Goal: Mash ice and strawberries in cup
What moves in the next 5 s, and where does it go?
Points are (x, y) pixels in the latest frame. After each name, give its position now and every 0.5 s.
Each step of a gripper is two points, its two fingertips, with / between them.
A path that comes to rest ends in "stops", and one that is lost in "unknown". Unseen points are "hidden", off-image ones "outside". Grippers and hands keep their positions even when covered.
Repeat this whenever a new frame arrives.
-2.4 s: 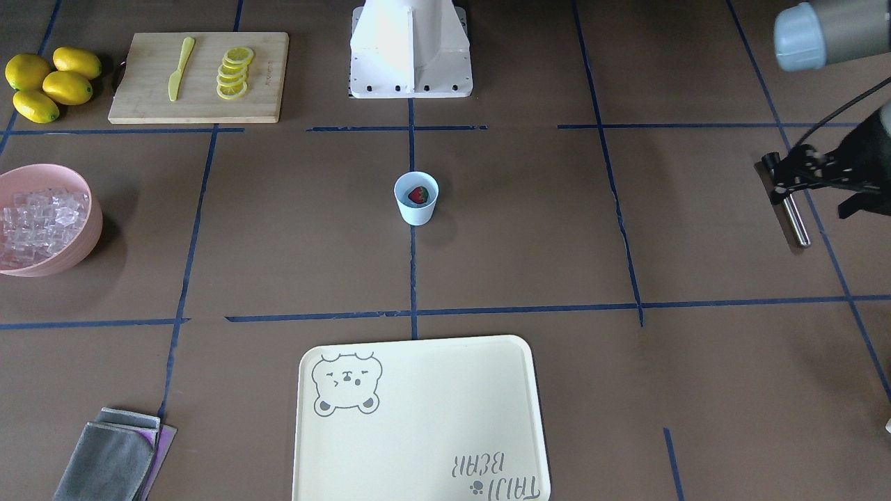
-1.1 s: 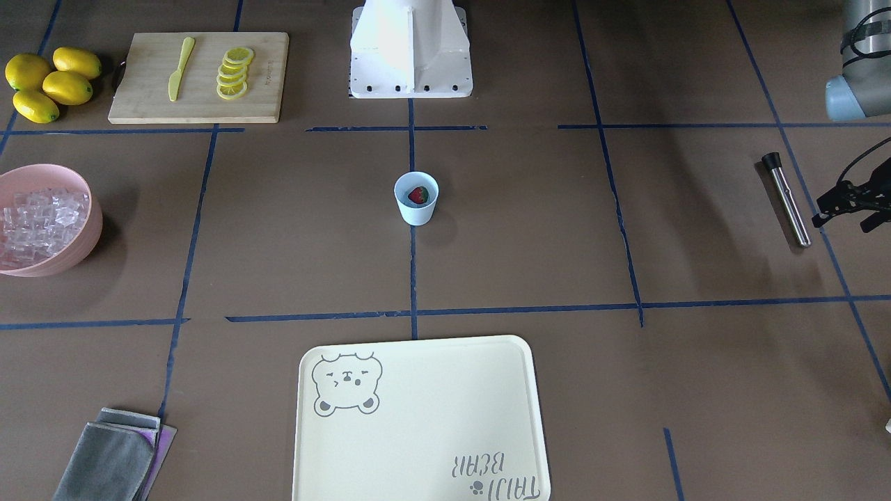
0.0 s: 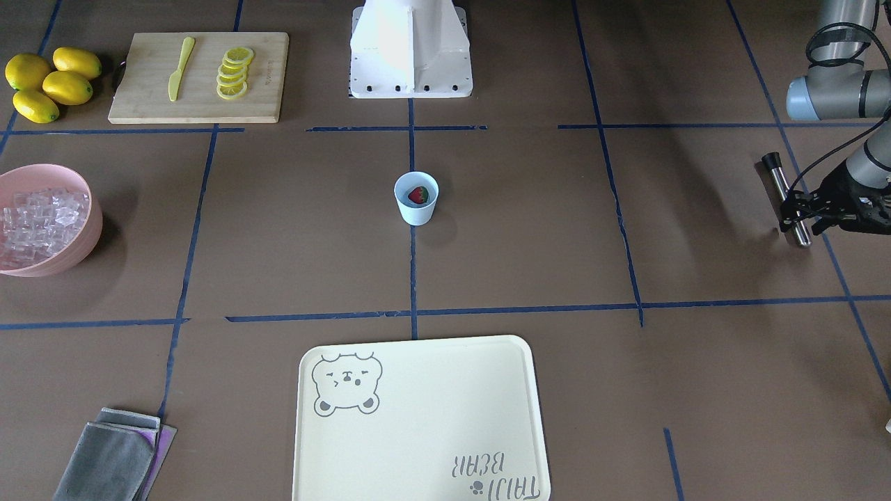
steel muddler with black tip: (787, 199) (784, 204) (753, 227) (641, 218) (507, 194) (399, 119) (397, 135) (403, 144) (409, 152) stops
robot's left gripper: (814, 231)/(781, 228) (800, 234)/(785, 232) (764, 257)/(749, 250) (643, 263)/(629, 249) (486, 198)/(477, 181) (384, 101)/(379, 85) (386, 108)/(380, 94) (397, 132)/(392, 118) stops

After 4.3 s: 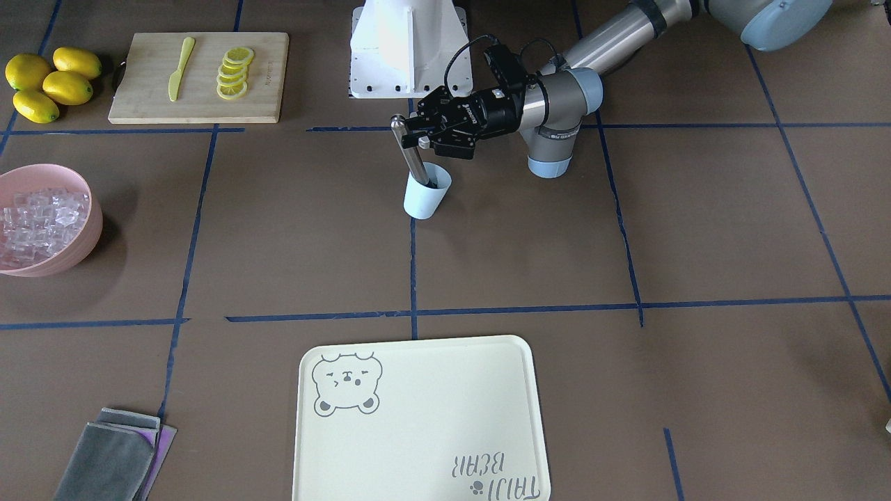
steel muddler with black tip: (414, 157) (412, 154) (412, 150) (436, 150) (461, 149) (485, 149) (599, 161) (714, 174) (793, 185) (814, 196) (801, 212)
robot's left gripper: (400, 142)/(394, 129) (399, 140)/(393, 127) (401, 135)/(394, 120) (378, 125)/(367, 108) (418, 155)/(403, 142) (492, 180)/(474, 172) (603, 214)/(584, 208) (738, 229)/(718, 228) (819, 218)/(800, 219) (837, 234)/(822, 235) (832, 245)/(818, 247)

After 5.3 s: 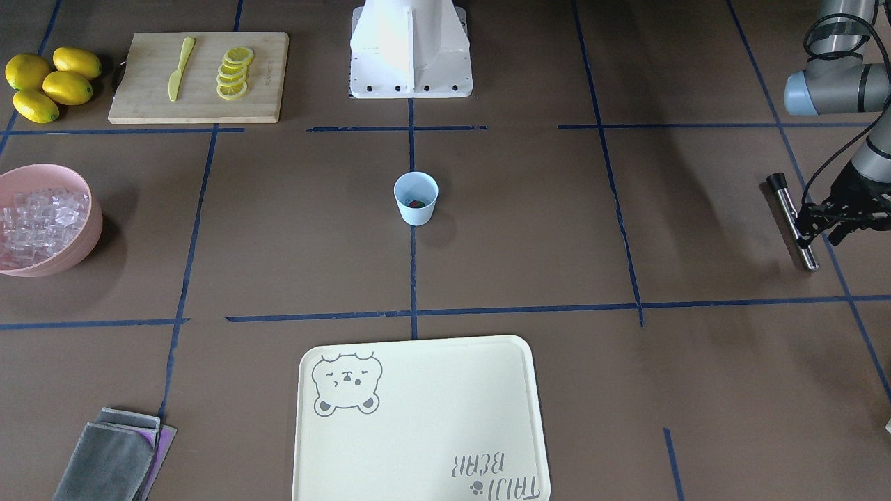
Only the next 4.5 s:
robot's left gripper: (829, 243)/(803, 246) (830, 233)/(784, 231) outside/(870, 212) outside outside outside outside stops

